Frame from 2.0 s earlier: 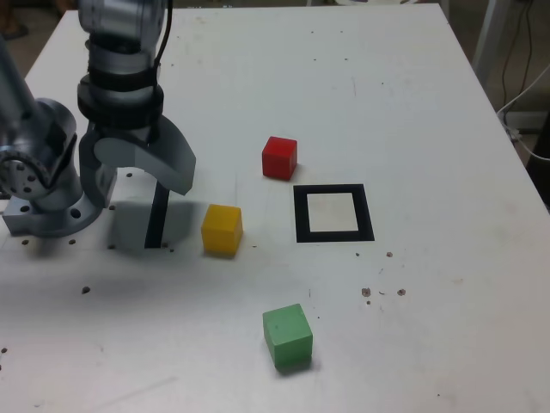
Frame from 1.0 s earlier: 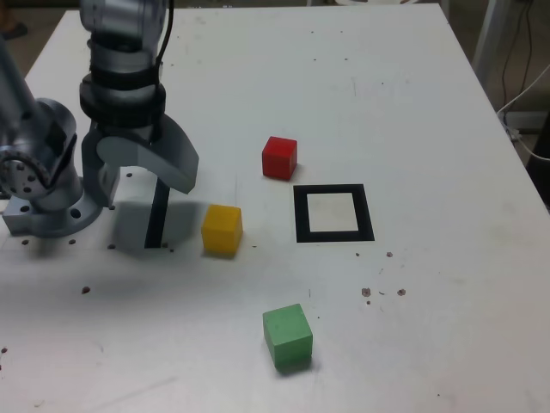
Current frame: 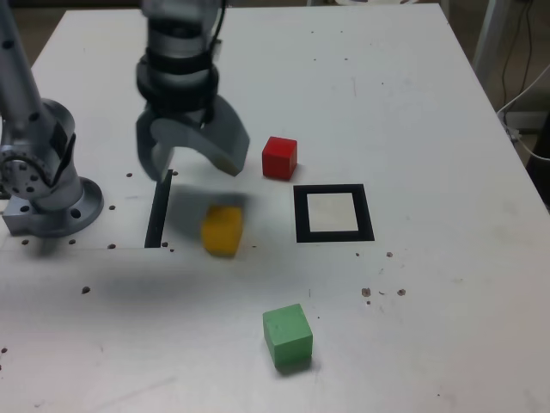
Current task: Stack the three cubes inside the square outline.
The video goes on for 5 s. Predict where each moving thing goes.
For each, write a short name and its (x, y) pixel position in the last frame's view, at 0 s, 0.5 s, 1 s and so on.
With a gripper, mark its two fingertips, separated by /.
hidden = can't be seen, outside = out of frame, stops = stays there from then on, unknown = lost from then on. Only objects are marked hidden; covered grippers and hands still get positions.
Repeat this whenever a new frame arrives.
red cube: (279, 158) (279, 158) (279, 158) (279, 158) (280, 158) (284, 154) (306, 175) (319, 190) (327, 201) stops
gripper: (239, 187)/(167, 170) (284, 165)/(217, 143) (314, 174)/(256, 152) (278, 167)/(263, 161) (275, 169)/(260, 162) (289, 166)/(273, 160) (311, 187)/(293, 183) (323, 205)/(306, 201) (365, 220)/(308, 208) (375, 221)/(305, 207) (346, 165)/(272, 155)

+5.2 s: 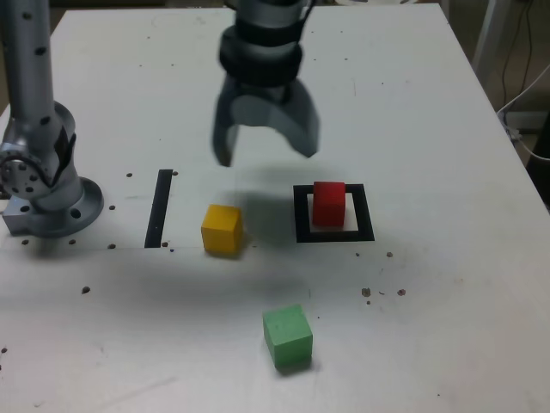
yellow cube: (222, 229) (222, 229) (222, 229) (223, 229) (224, 229) (232, 211) (265, 180) (316, 175) (327, 179) stops
gripper: (310, 170)/(236, 154) (263, 209)/(189, 185) (257, 235)/(194, 213) (227, 232)/(211, 227) (226, 231)/(213, 227) (222, 220)/(209, 215) (275, 178)/(260, 175) (317, 179)/(302, 176) (327, 183)/(313, 181) (345, 188)/(314, 182) (378, 196)/(304, 180)

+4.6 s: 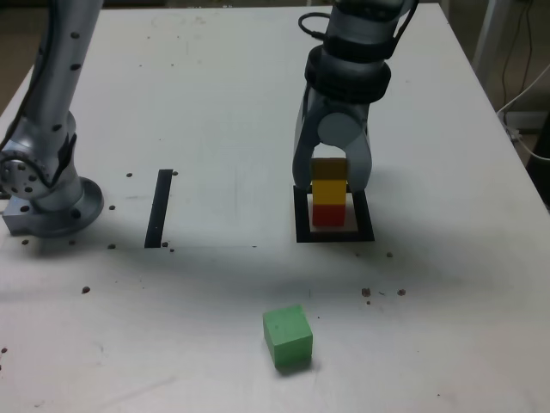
green cube: (288, 336) (288, 336) (288, 336) (288, 336) (288, 336) (288, 336) (288, 336) (280, 333) (266, 329) (268, 275) (282, 187)
gripper: (368, 192)/(312, 181) (378, 196)/(305, 180) (383, 165)/(302, 150) (340, 210)/(252, 189) (334, 277)/(242, 268) (320, 345)/(228, 328) (317, 363)/(246, 345) (272, 351)/(254, 347) (264, 349)/(246, 344) (247, 309)/(229, 304) (269, 197)/(251, 194)

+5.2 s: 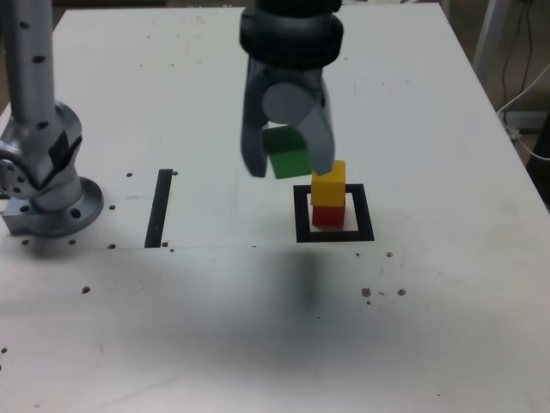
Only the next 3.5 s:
green cube: (287, 152) (323, 146) (327, 155) (331, 157) (334, 160) stops
gripper: (291, 170)/(273, 168) (325, 167)/(308, 164) (328, 172)/(311, 168) (339, 178)/(313, 171) (388, 189)/(308, 168) (381, 170)/(300, 150) (291, 136)/(212, 118) (207, 163)/(130, 147)

